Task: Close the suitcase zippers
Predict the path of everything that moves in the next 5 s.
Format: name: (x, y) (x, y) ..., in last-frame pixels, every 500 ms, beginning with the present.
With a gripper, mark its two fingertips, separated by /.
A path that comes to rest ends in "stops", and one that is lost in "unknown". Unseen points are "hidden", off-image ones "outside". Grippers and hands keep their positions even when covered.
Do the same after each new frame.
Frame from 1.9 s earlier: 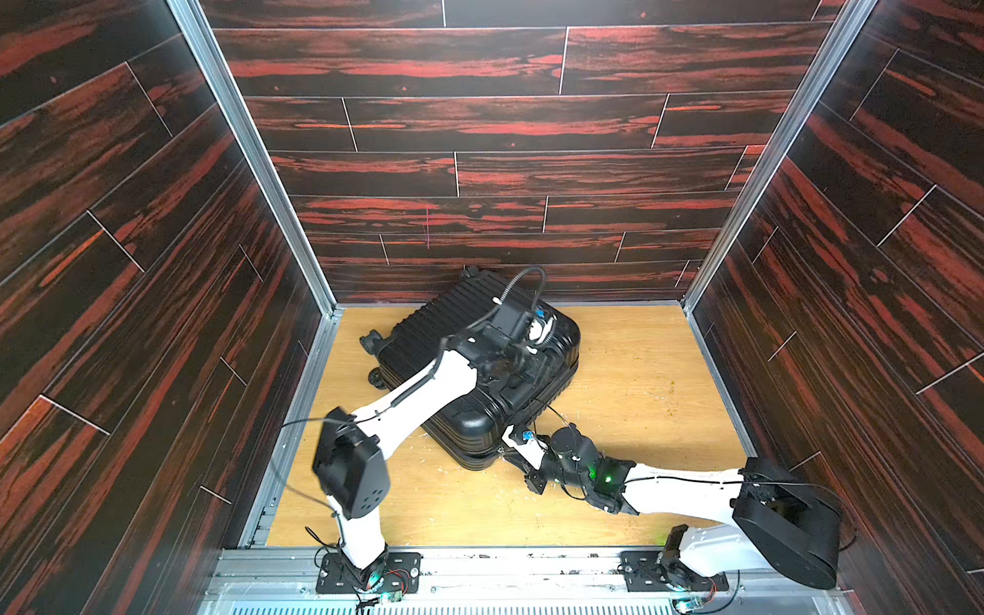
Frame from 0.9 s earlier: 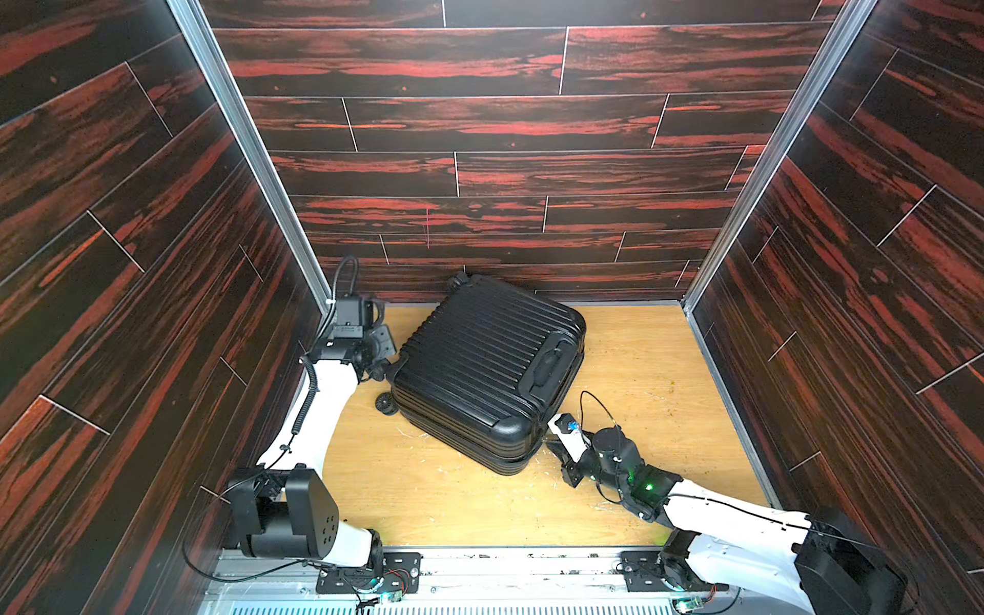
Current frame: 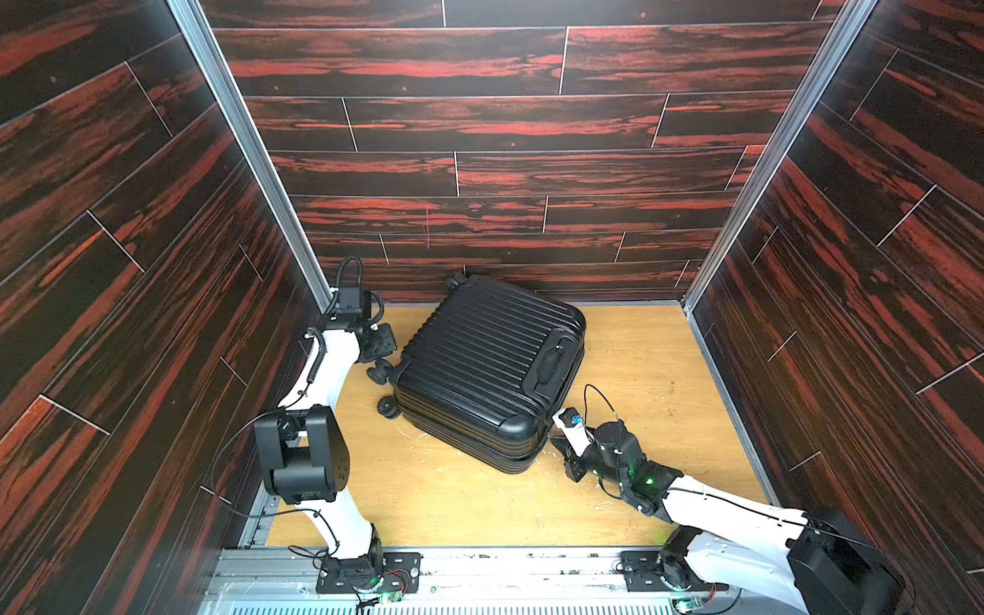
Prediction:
left gripper: (391, 351)/(378, 366) (394, 360)/(380, 374) (381, 389)/(367, 403) (438, 389)/(425, 406) (483, 420)/(467, 435) (516, 437)/(501, 450) (530, 434)/(517, 446) (534, 426)/(521, 439) (536, 411)/(523, 425) (463, 355)/(452, 371) (414, 377)/(405, 395)

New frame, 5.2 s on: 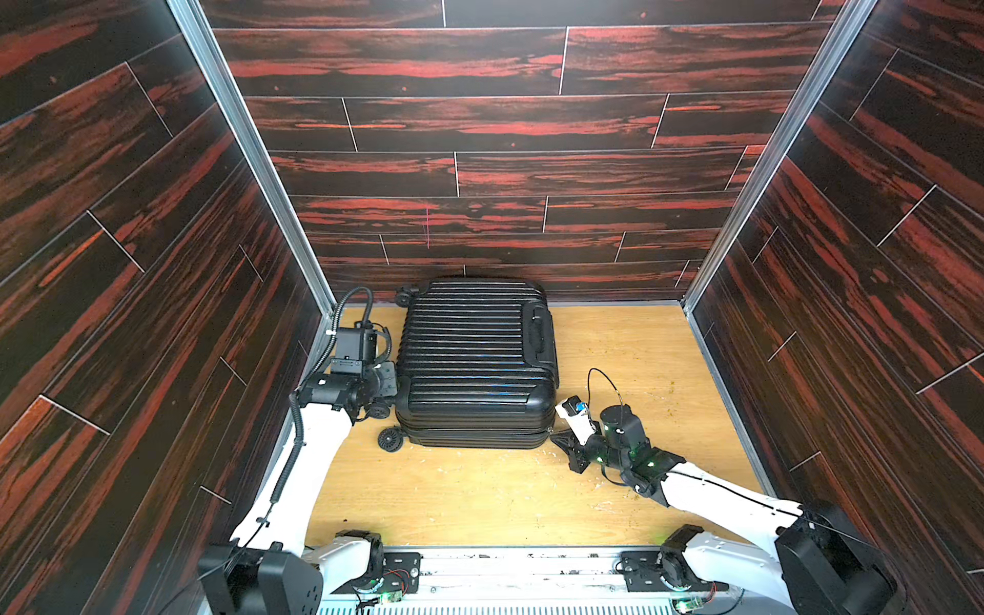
left gripper: (395, 386)/(386, 404) (400, 387)/(391, 404) (404, 395)/(396, 411) (417, 407)/(410, 423) (437, 412)/(431, 429) (440, 418)/(434, 437) (448, 439)/(434, 456) (452, 442)/(435, 459) (453, 441)/(435, 460) (460, 447)/(442, 464) (475, 451)/(459, 468)
right gripper: (550, 438)/(553, 434) (550, 438)/(553, 434) (554, 423)/(557, 419) (553, 415)/(556, 410) (547, 414)/(550, 409) (547, 414)/(550, 409) (547, 414)/(550, 409) (547, 414)/(550, 409) (547, 408)/(550, 404) (544, 410)/(547, 405) (534, 419)/(537, 415)

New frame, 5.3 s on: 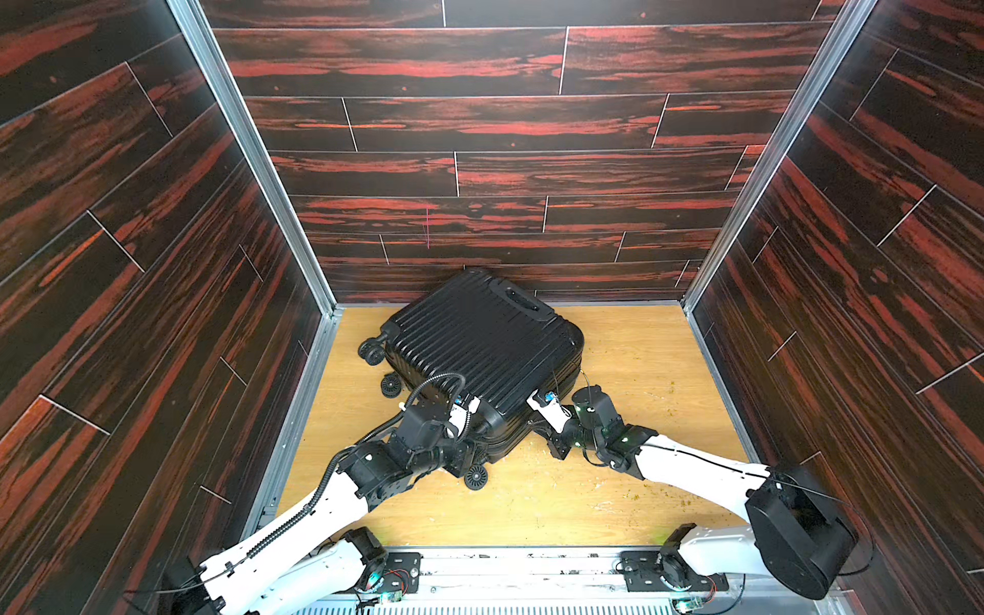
left gripper: (483, 454)/(467, 470) (489, 451)/(475, 468) (498, 448)/(484, 465) (505, 444)/(492, 461) (510, 441)/(496, 459) (514, 439)/(500, 457) (514, 444)/(501, 463) (449, 408)/(438, 426) (400, 371)/(392, 388) (400, 357)/(389, 375) (395, 367)/(385, 386)
right gripper: (529, 424)/(532, 420) (518, 440)/(521, 435) (511, 449)/(514, 444) (508, 452)/(511, 447) (508, 451)/(511, 446) (510, 450)/(513, 445) (509, 454)/(512, 449) (513, 451)/(516, 446) (515, 449)/(518, 444) (515, 449)/(518, 444) (526, 442)/(529, 437)

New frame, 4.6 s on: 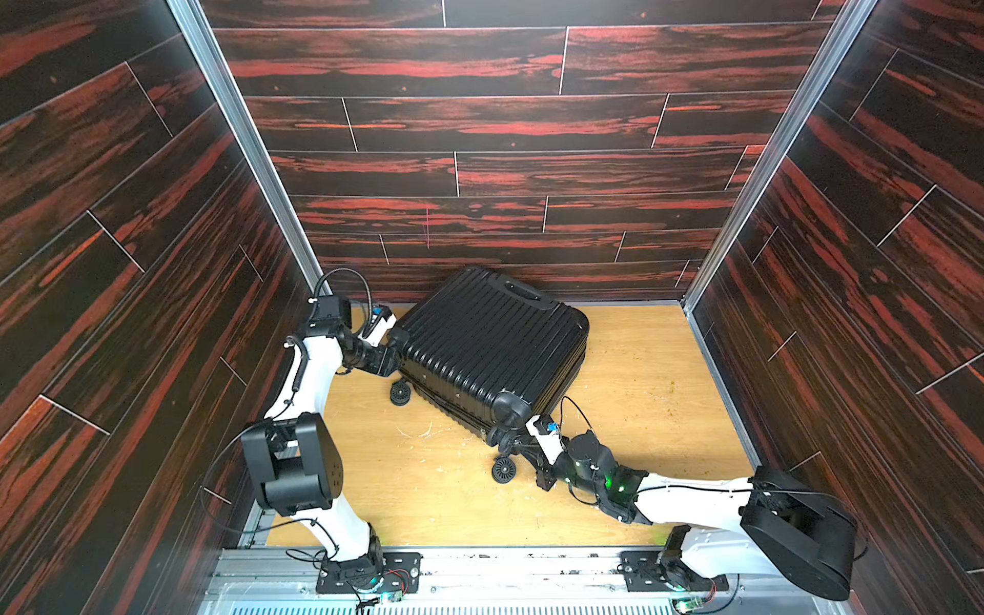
black hard-shell suitcase: (487, 357) (477, 354) (465, 353) stops
left gripper: (401, 355)/(389, 374) (394, 371)/(384, 389) (416, 392)/(406, 410) (452, 399)/(437, 416) (487, 402)/(469, 419) (506, 400)/(490, 415) (517, 396)/(502, 411) (520, 393)/(503, 408) (516, 387)/(499, 404) (443, 363)/(426, 372) (348, 355)/(330, 365)
right gripper: (515, 449)/(518, 444) (529, 440)/(532, 435) (538, 428)/(541, 424) (541, 424)/(544, 419) (543, 420)/(546, 416) (543, 424)/(546, 419) (542, 424)/(545, 420) (541, 423)/(544, 418) (539, 427)/(542, 423) (553, 416)/(559, 411) (597, 394)/(603, 389)

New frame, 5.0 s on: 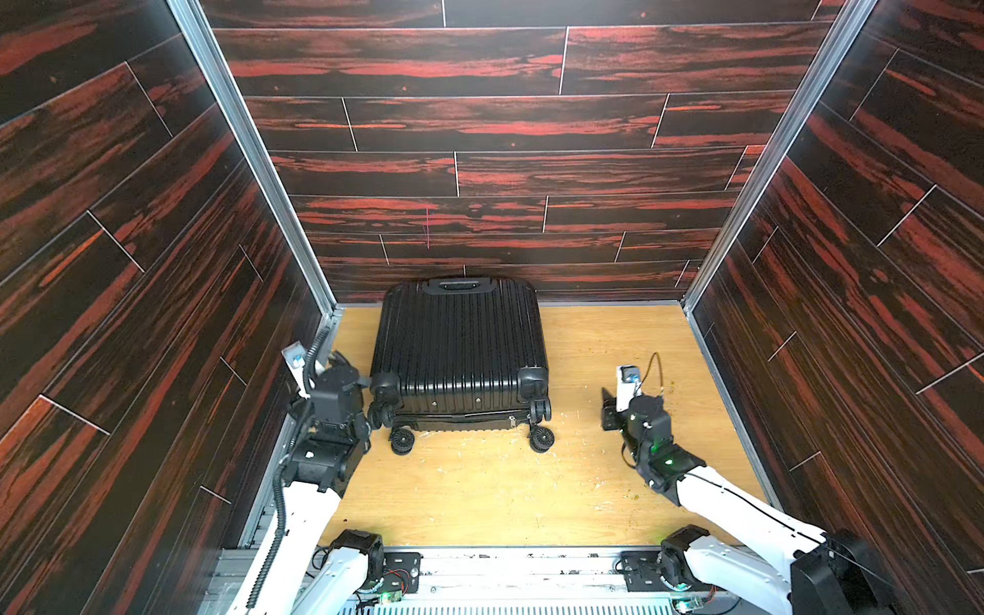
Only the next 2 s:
left gripper: (341, 355)/(323, 366) (334, 434)/(318, 437) (341, 415)/(327, 420) (361, 396)/(341, 398) (378, 380)/(352, 377)
right gripper: (601, 392)/(607, 387) (643, 389)/(650, 384) (649, 392)/(657, 387) (646, 382)/(661, 384) (641, 374)/(666, 381)

